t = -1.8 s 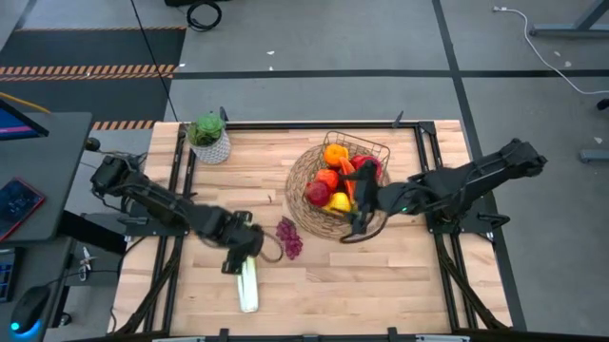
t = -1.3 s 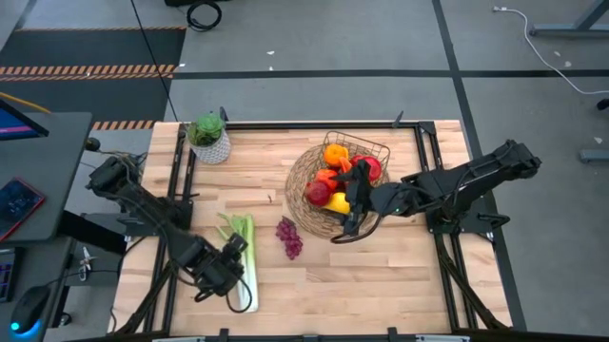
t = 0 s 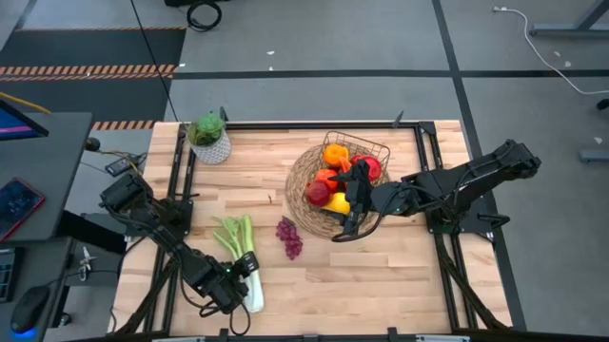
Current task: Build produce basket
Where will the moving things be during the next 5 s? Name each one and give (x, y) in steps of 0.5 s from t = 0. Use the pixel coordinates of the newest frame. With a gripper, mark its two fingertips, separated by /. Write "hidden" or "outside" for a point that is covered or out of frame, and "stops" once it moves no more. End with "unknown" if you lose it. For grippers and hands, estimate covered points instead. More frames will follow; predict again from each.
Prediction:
celery stalk bunch: (245, 263) (252, 260) (267, 246) (279, 232) (303, 193) (323, 143) (330, 125) (338, 126) (346, 128) (345, 142) (349, 156)
robot's left gripper: (250, 270)/(242, 275) (255, 269)/(249, 273) (271, 256)/(265, 258) (283, 241)/(277, 243) (308, 219)/(304, 221) (329, 140)/(328, 147) (335, 127)/(333, 135) (343, 131)/(340, 138) (349, 131)/(347, 139) (350, 152)/(345, 157) (352, 164)/(345, 166)
robot's right gripper: (321, 209)/(328, 179) (325, 200)/(334, 170) (336, 201)/(344, 170) (339, 198)/(348, 168) (347, 186)/(360, 157) (364, 180)/(379, 151) (366, 180)/(380, 151) (380, 175)/(396, 147) (379, 176)/(395, 147) (379, 178)/(394, 150) (378, 181)/(392, 153)

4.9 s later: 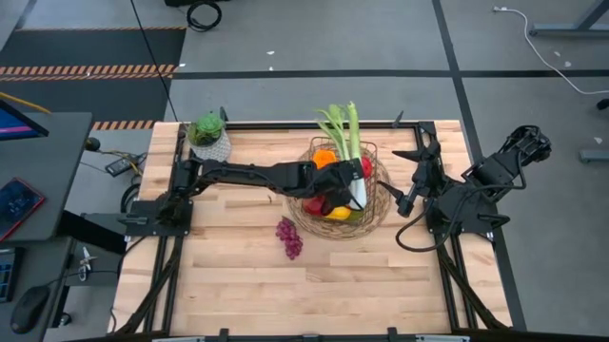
robot's left gripper: (353, 164)/(346, 166) (354, 165)/(345, 168) (353, 160)/(342, 166) (337, 165)/(332, 176) (296, 231)/(290, 240) (289, 240)/(283, 249) (292, 236)/(282, 248) (299, 238)/(284, 249) (299, 233)/(285, 241) (297, 234)/(288, 240) (293, 228)/(287, 237)
robot's right gripper: (378, 180)/(392, 152) (376, 183)/(390, 154) (376, 183)/(390, 154) (375, 184)/(389, 155) (374, 184)/(388, 155) (372, 185)/(385, 156) stops

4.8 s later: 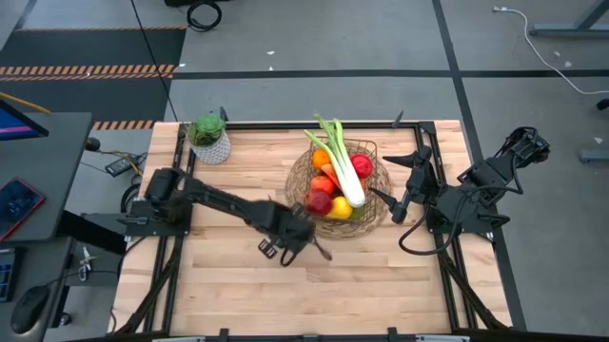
purple grape bunch: hidden (285, 226) (284, 214) (290, 200) (300, 195) (311, 192) (321, 191) (328, 192) (336, 193) stops
robot's left gripper: (294, 230)/(288, 237) (293, 225)/(287, 234) (296, 214)/(292, 225) (306, 191)/(305, 203) (306, 191)/(305, 203) (310, 189)/(308, 202) (336, 166)/(335, 179) (345, 179)/(338, 189) (348, 175)/(338, 191) (348, 173)/(339, 195) (313, 165)/(309, 183)
robot's right gripper: (369, 187)/(383, 158) (369, 188)/(382, 159) (369, 188)/(382, 159) (369, 188)/(382, 158) (369, 188)/(382, 158) (369, 187)/(382, 157) (376, 184)/(392, 154) (378, 186)/(393, 156) (378, 186)/(393, 156) (377, 186)/(393, 156) (383, 188)/(397, 159)

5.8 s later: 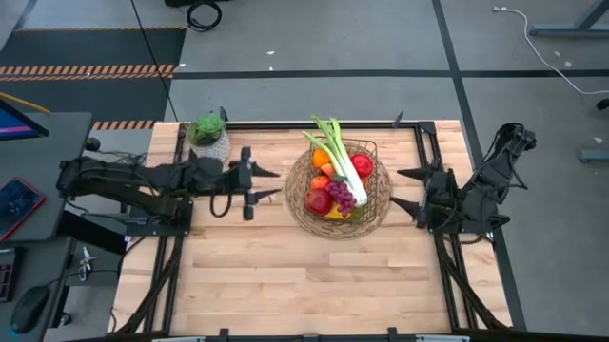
robot's left gripper: (281, 174)/(282, 188) (270, 194)/(271, 205) (249, 189)/(249, 198) (242, 187)/(242, 195) (242, 199)/(241, 203) (235, 201)/(235, 203) stops
robot's right gripper: (390, 196)/(398, 170) (386, 207)/(391, 183) (396, 192)/(400, 171) (405, 190)/(405, 164) (400, 183)/(401, 160) (387, 171)/(392, 156) stops

